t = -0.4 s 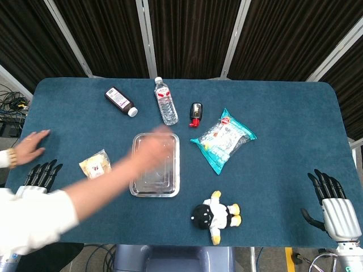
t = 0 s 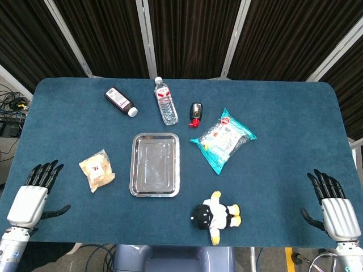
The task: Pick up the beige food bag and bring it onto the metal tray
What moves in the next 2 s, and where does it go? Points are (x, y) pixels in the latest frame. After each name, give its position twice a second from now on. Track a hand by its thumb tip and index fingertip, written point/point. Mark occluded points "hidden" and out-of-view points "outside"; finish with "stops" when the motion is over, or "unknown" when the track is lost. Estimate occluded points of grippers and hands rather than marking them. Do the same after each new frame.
beige food bag: (97, 171) (97, 171) (101, 172) (112, 168) (144, 169)
left robot hand: (70, 206)/(63, 164) (81, 200)/(82, 160) (100, 186)/(99, 166) (114, 180)/(112, 163) (137, 180)/(143, 147)

